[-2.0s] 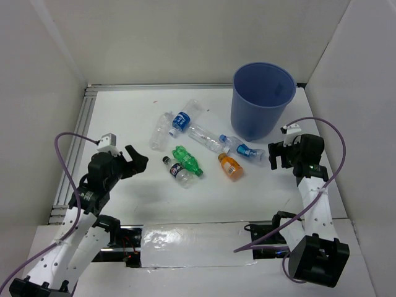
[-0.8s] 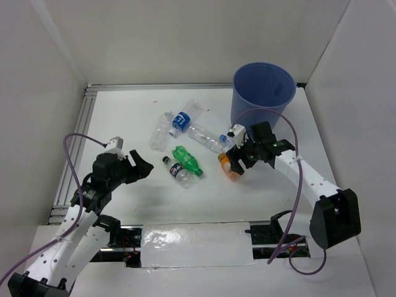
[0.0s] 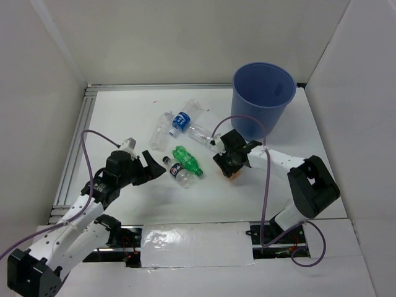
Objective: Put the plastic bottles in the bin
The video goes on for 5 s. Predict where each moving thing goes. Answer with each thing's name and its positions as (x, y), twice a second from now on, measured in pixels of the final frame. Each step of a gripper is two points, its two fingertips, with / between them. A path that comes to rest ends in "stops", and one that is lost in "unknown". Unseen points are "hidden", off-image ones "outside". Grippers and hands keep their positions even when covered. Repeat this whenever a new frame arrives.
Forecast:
orange juice bottle: (230, 167) (220, 127) (252, 67) (263, 101) (256, 105) (256, 100) (259, 100) hidden (268, 105) (270, 106) (270, 108)
black-capped Pepsi bottle: (178, 171) (177, 171) (176, 171) (175, 168) (188, 143) (240, 69) (252, 76) hidden hidden hidden hidden
blue-capped bottle with blue label: hidden (243, 149) (243, 149) (243, 149) (243, 149) (243, 149) (243, 149) (243, 149) (243, 149) (242, 149) (234, 150)
robot's left gripper: (150, 175)/(165, 169) (164, 175)/(181, 169) (170, 181)/(187, 174) (175, 180)/(185, 176) (183, 157)/(197, 157) (238, 85)/(252, 86) (251, 89)/(264, 88) (250, 88)/(268, 87) (196, 115)/(216, 115) (163, 176)/(181, 172) (168, 178)/(186, 173)
robot's right gripper: (225, 174)/(232, 168) (213, 139)/(219, 128) (245, 72)/(258, 68) (249, 95)/(264, 85) (243, 160)/(249, 148) (251, 181)/(259, 163) (253, 180)/(262, 163) (253, 178)/(263, 161) (246, 168)/(255, 150) (244, 163)/(250, 149) (243, 165)/(246, 158)

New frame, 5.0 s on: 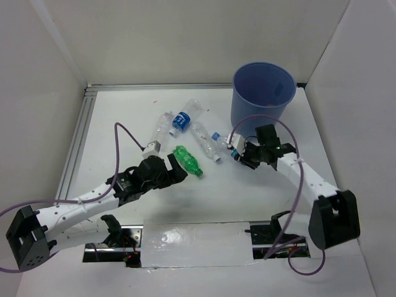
blue-capped bottle with blue label: (234, 150) (224, 89) (246, 94) (250, 98) stops
green soda bottle: (187, 161) (187, 161) (187, 161) (192, 163) (227, 106) (253, 82) hidden hidden hidden hidden hidden
clear unlabelled bottle: (205, 142) (202, 143) (208, 142) (209, 142) (209, 142) (209, 142) (209, 142) (208, 141) (206, 138) (205, 137) (213, 81)
robot's left gripper: (169, 179)/(186, 173) (173, 176)/(190, 168) (180, 164)/(196, 155) (186, 165)/(195, 162) (224, 109)/(236, 109) (252, 82)/(263, 81) (244, 77)/(263, 75) (149, 115)/(170, 111) (129, 167)/(149, 162) (133, 163)/(154, 159) (137, 133)/(157, 132)
robot's right gripper: (241, 163)/(243, 156) (231, 110)/(235, 102) (245, 96)/(264, 81) (253, 112)/(266, 101) (265, 131)/(265, 131) (259, 162)/(259, 162) (249, 170)/(258, 155) (217, 165)/(228, 153) (197, 146)/(213, 137) (205, 146)/(211, 143) (203, 104)/(210, 97)

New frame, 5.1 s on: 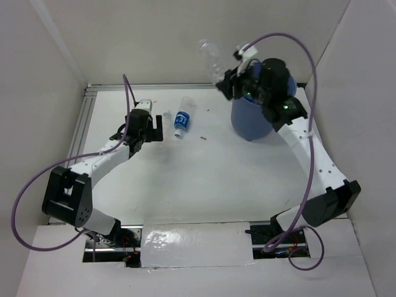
clear unlabelled bottle: (215, 66) (258, 80) (249, 97) hidden hidden hidden hidden hidden hidden hidden hidden
clear white-capped bottle: (160, 130) (161, 128) (164, 125) (176, 112) (250, 58) (274, 86) (262, 90) stops
white-capped bottle with blue label: (183, 117) (184, 117) (183, 116) (183, 116) (183, 116) (183, 116) (183, 116) (182, 116) (182, 118) (196, 98) (236, 62)
robot's left gripper: (140, 132)/(160, 132) (151, 128)/(169, 128) (158, 132)/(169, 131) (176, 109)/(184, 109) (249, 61)/(257, 62) (249, 72)/(269, 75) (152, 97)/(174, 97) (127, 169)/(145, 165) (127, 173)/(146, 169) (136, 177)/(155, 174) (148, 175)/(166, 174)
robot's right gripper: (217, 84)/(226, 77) (255, 81)/(275, 76) (259, 92)/(279, 87) (273, 111)/(273, 111) (263, 139)/(269, 135) (257, 151)/(268, 141) (214, 147)/(222, 136) (179, 125)/(195, 120) (175, 124)/(190, 123) (176, 123)/(184, 119) (237, 76)/(246, 70)

